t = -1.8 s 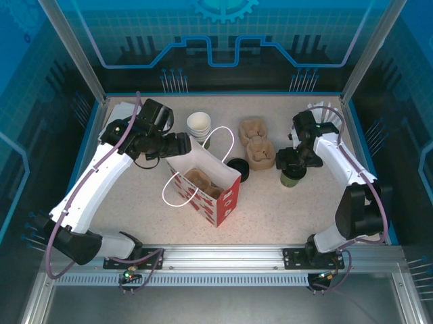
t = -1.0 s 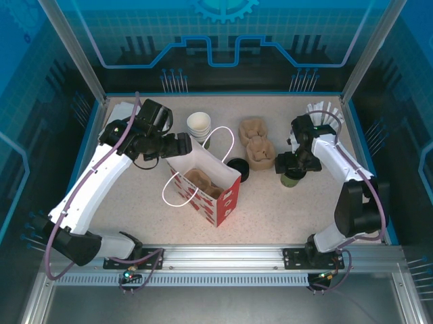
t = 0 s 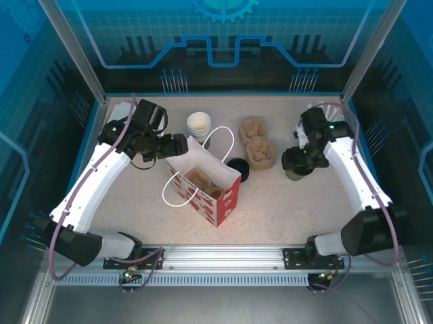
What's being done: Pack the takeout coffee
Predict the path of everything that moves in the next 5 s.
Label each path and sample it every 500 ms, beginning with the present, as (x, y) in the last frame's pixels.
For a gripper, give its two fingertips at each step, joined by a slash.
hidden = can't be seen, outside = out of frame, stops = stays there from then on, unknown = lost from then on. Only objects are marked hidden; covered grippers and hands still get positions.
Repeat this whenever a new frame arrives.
green cup with black lid: (298, 168) (275, 153) (226, 154) (212, 157) (211, 165) (210, 173) (211, 178) (217, 178) (208, 181) (214, 175) (219, 177)
red and white paper bag: (205, 182) (206, 182) (211, 178) (212, 176) (211, 178) (209, 179) (209, 180) (211, 178) (209, 180) (211, 179) (213, 178)
robot's left gripper: (161, 153)/(183, 149) (175, 150)/(180, 150) (178, 149)/(181, 149) (180, 148)/(181, 148) (181, 147)/(182, 147) (183, 147)/(183, 147) (183, 148)/(184, 148) stops
robot's right gripper: (288, 167)/(310, 165) (269, 157)/(292, 150) (226, 161)/(246, 149) (209, 162)/(229, 151) (212, 170)/(231, 156) (204, 180)/(222, 166) (205, 183)/(222, 169) (209, 183)/(226, 168) (199, 185)/(216, 169) (205, 179)/(222, 164) (215, 179)/(230, 162)

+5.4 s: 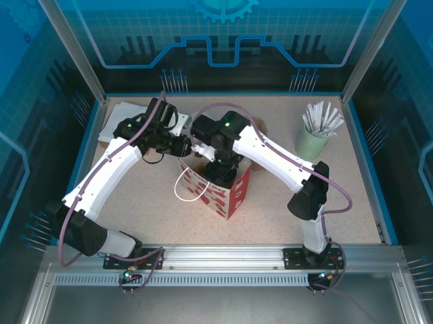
robot's left gripper: (185, 147)/(190, 149) (181, 148)/(189, 150) (180, 148)/(190, 151) (180, 148)/(190, 151) (180, 148)/(190, 151) (179, 148)/(191, 151) (178, 148)/(190, 151) stops
robot's right gripper: (216, 184)/(230, 167) (220, 184)/(233, 167) (221, 187)/(234, 171) (223, 189)/(236, 172) (223, 189)/(235, 173) (224, 190)/(236, 174) (225, 192)/(237, 176) (226, 194)/(238, 178) stops

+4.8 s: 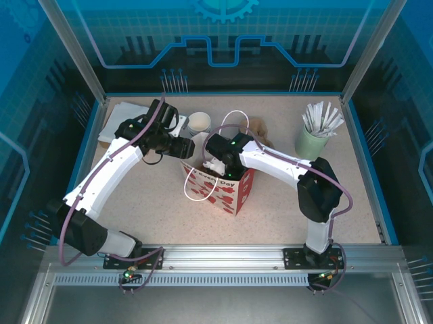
robot's left gripper: (175, 147)/(190, 150) (175, 147)/(190, 150) (179, 148)/(191, 151) (181, 149)/(192, 152) (180, 150)/(192, 153) (172, 144)/(194, 148) (152, 141)/(178, 141) (148, 147)/(174, 146) stops
robot's right gripper: (226, 195)/(237, 180) (226, 195)/(237, 180) (224, 195)/(238, 178) (219, 184)/(236, 167) (214, 174)/(233, 158) (235, 142)/(255, 130) (292, 128)/(308, 124) (314, 126)/(325, 126) (312, 127)/(321, 127) (314, 130)/(317, 130) (320, 124)/(322, 124)

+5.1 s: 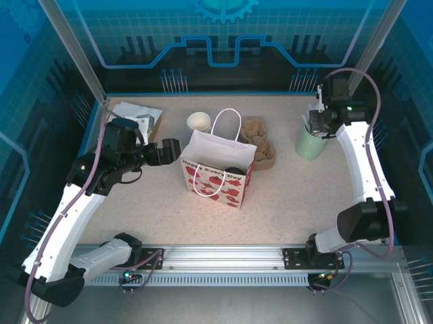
white wrapped straw: (313, 124) (312, 115) (251, 138) hidden hidden hidden hidden hidden hidden hidden hidden
robot's left gripper: (151, 147)/(177, 146) (150, 145)/(176, 142) (141, 146)/(167, 141) (138, 150)/(164, 144) (137, 153)/(163, 146) (128, 147)/(150, 138) (140, 126)/(159, 125) (149, 119)/(164, 122) (152, 119)/(161, 122) (154, 121)/(159, 122) (154, 118)/(155, 118)
robot's right gripper: (322, 123)/(323, 123) (336, 116)/(336, 116) (268, 135)/(268, 135) (224, 142)/(224, 142) (220, 128)/(227, 121) (267, 142)/(290, 129) (273, 144)/(299, 136) (276, 146)/(301, 139) (275, 146)/(300, 139) stops

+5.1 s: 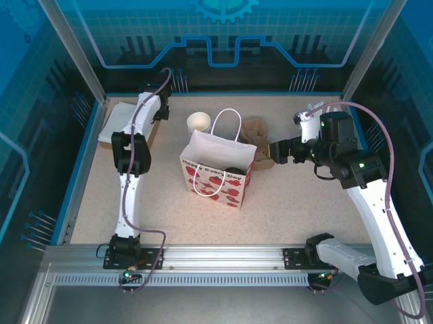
white paper napkin: (128, 123) (147, 112) (166, 101) (185, 108) (204, 128) (212, 130) (215, 135) (214, 140) (214, 148) (217, 156) (221, 157)
robot's left gripper: (152, 118)/(153, 118) (142, 95)/(142, 95) (155, 80)/(155, 80) (188, 103)/(188, 103) (202, 110)/(202, 110) (199, 106)/(200, 107) (156, 121)/(171, 140) (149, 136)/(167, 147) (151, 134)/(169, 145) (153, 132)/(171, 143) (154, 131)/(172, 142)
robot's right gripper: (272, 146)/(297, 139) (267, 143)/(289, 134) (239, 150)/(252, 123) (206, 138)/(214, 102) (194, 131)/(200, 100) (200, 124)/(200, 124) (205, 128)/(205, 128) (197, 134)/(198, 134) (201, 142)/(201, 141) (207, 157)/(207, 157) (212, 167)/(212, 164)

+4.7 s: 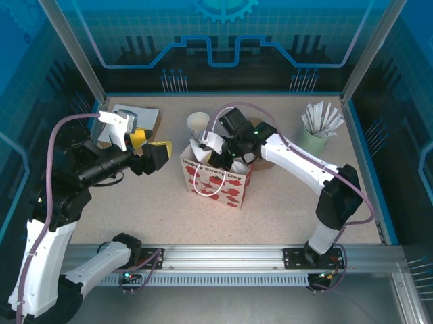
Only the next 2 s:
robot's left gripper: (153, 132)/(171, 142) (154, 131)/(172, 142) (142, 138)/(167, 142) (121, 164)/(147, 156) (124, 168)/(148, 162)
robot's right gripper: (209, 162)/(209, 162) (209, 164)/(212, 153) (230, 139)/(245, 118) (288, 163)/(315, 160) (291, 164)/(315, 166)

